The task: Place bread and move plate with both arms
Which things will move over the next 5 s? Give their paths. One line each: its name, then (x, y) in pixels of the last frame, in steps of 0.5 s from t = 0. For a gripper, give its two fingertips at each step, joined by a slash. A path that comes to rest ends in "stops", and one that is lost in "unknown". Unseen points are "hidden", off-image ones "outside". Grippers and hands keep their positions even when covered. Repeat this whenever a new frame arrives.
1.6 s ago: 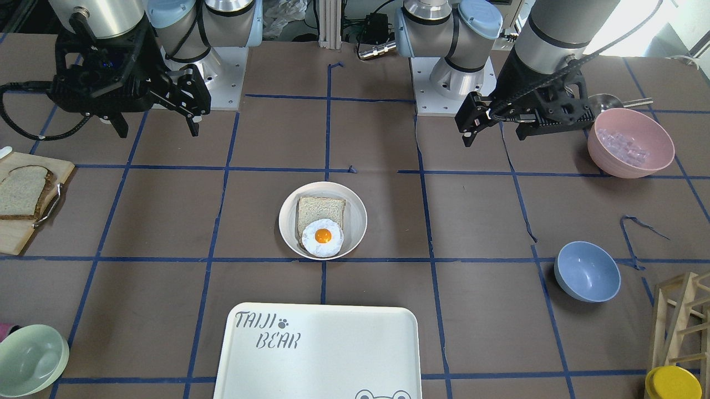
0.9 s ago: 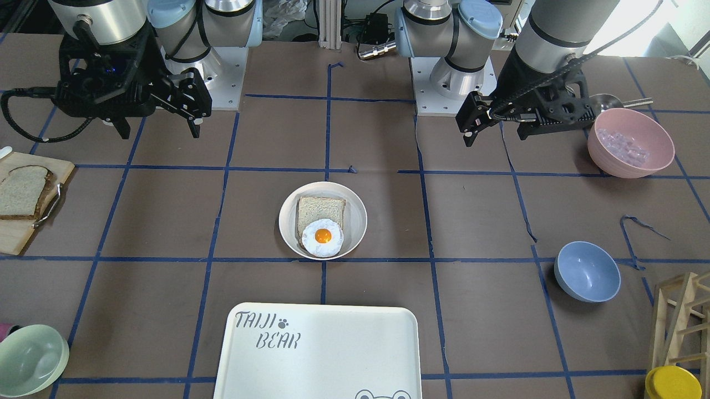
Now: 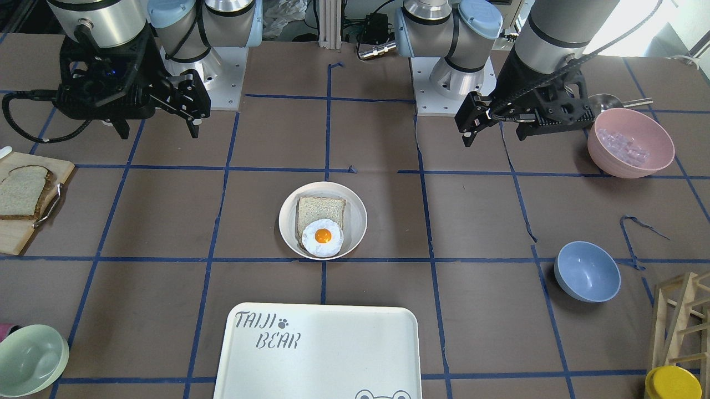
brown-crusted bread slice: (23, 192) (23, 192) (23, 192) (23, 192) (23, 192) (23, 192) (23, 192) (23, 192) (20, 193) (12, 196) (3, 199)
robot's right gripper: (194, 133)/(131, 134) (196, 129)/(134, 130) (185, 132)/(123, 132) (94, 147)/(34, 140) (47, 171)/(2, 160) (53, 190)/(12, 183) (54, 192)/(24, 189) (51, 188)/(31, 186) (51, 186)/(36, 185) (45, 185)/(43, 185) (33, 184)/(31, 184)

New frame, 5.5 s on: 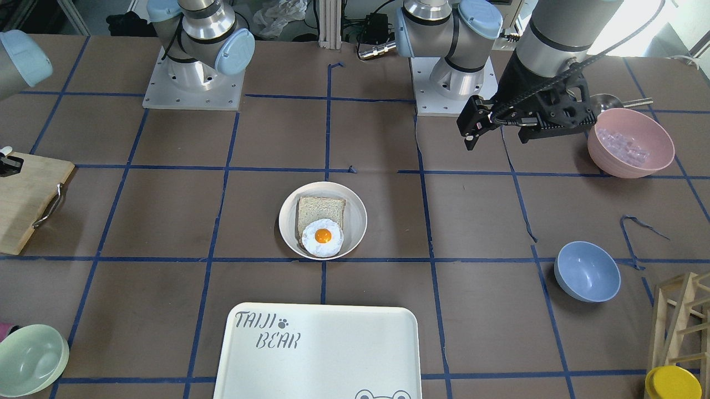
brown-crusted bread slice: hidden (132, 212) (187, 212) (287, 213) (310, 217) (315, 221) (319, 222) (321, 219) stops
robot's left gripper: (519, 140)/(469, 147) (518, 141)/(469, 147) (517, 141)/(468, 148) (517, 141)/(468, 148) (517, 141)/(468, 148) (517, 142)/(468, 148) (517, 142)/(468, 149) (517, 142)/(468, 149) (519, 147)/(470, 154) (513, 172)/(466, 180) (475, 206)/(431, 211)
robot's right gripper: outside (54, 176)/(51, 176) (247, 183)/(245, 182) (322, 190)/(320, 189) (332, 205)/(331, 205) (333, 205)/(332, 205) (339, 199)/(337, 199) (345, 203)/(327, 201) (303, 229)/(256, 229) (233, 199)/(177, 201) (222, 149)/(164, 153)

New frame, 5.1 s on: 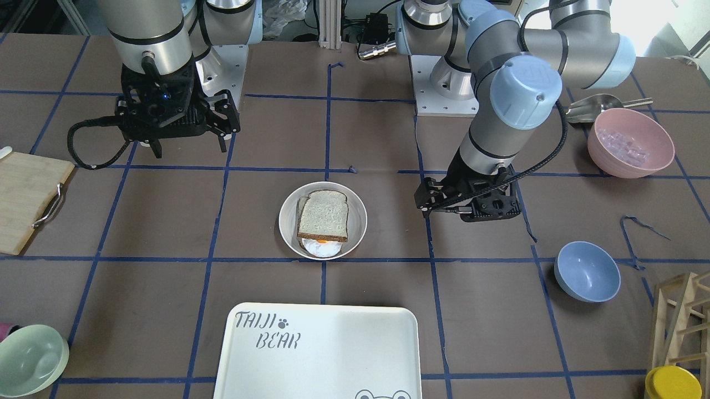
brown-crusted bread slice: (324, 216) (324, 216) (324, 216) (324, 216) (324, 217) (323, 220) (323, 224) (329, 234) (329, 275) (326, 326) (322, 361)
round white plate: (323, 221) (323, 221) (323, 221) (323, 221) (323, 221) (323, 225) (324, 228) (328, 240) (328, 281) (326, 331) (321, 366)
pale bread slice: (321, 217) (321, 217) (321, 217) (321, 217) (321, 218) (321, 222) (321, 226) (326, 237) (325, 278) (323, 328) (318, 363)
fried egg: (323, 237) (323, 237) (323, 237) (323, 237) (323, 238) (323, 243) (323, 248) (329, 262) (329, 306) (326, 360) hidden
robot's left gripper: (468, 210)/(425, 214) (423, 228)/(384, 227) (393, 228)/(368, 226) (381, 222)/(359, 220) (374, 220)/(355, 217) (365, 220)/(363, 220) (368, 224)/(366, 224) (373, 231)/(371, 231) (385, 271)/(383, 271) (382, 328)/(380, 328) (373, 360)/(371, 360)
robot's right gripper: (222, 148)/(164, 153) (217, 144)/(157, 150) (209, 130)/(148, 134) (204, 126)/(143, 129) (197, 132)/(135, 132) (200, 128)/(140, 127) stops

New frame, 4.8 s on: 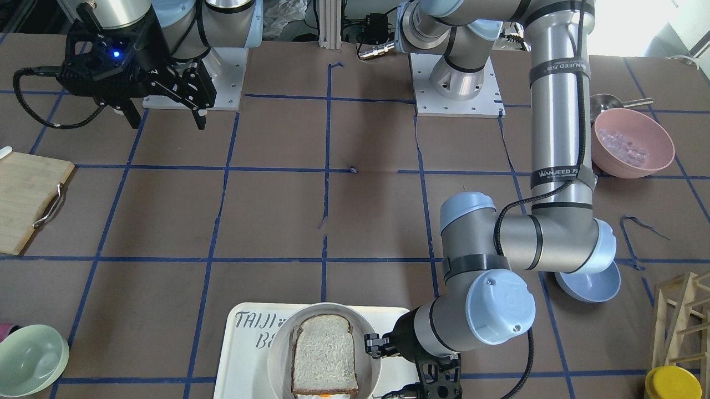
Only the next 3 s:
brown-crusted bread slice: (325, 355) (316, 364) (308, 366) stops
round white plate: (325, 359) (315, 369) (306, 369) stops
pale bread slice: (322, 357) (313, 367) (305, 368) stops
robot's left gripper: (377, 352)/(375, 352) (366, 364)/(364, 364) (370, 360)/(350, 360) (408, 332)/(363, 334) (470, 260)/(420, 264) (508, 191)/(454, 192) (516, 151)/(463, 153)

